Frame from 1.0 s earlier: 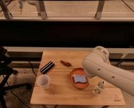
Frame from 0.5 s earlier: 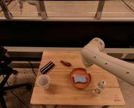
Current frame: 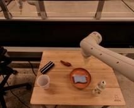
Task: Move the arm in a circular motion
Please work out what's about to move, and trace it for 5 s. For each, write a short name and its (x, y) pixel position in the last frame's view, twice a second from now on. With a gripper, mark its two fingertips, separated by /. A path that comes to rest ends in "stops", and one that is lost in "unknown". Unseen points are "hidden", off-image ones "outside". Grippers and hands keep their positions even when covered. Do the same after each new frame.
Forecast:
robot's right gripper: (85, 62)/(80, 49) (87, 58)/(83, 45) (97, 58)/(95, 46) (107, 65)/(106, 53) (114, 77)/(114, 62) (122, 89)/(121, 71) (117, 92)/(114, 73) (103, 90)/(97, 71) (89, 84)/(82, 67) (85, 73)/(78, 58) (82, 63)/(76, 50)

